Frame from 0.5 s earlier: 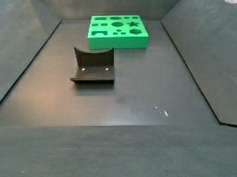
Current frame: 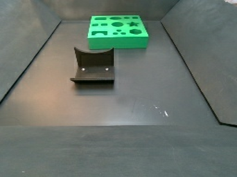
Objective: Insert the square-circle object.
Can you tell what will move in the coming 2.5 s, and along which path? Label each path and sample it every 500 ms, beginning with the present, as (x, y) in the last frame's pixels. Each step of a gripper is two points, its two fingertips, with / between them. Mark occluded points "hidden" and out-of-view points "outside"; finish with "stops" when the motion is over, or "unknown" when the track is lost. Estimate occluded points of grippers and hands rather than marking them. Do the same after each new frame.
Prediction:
red square-circle peg: hidden (128, 1) (130, 7) (132, 7) (132, 9) (131, 12)
robot gripper: outside outside (122, 3)/(139, 3) (124, 3)/(141, 3) (124, 7)/(140, 6) (123, 12)/(139, 11)

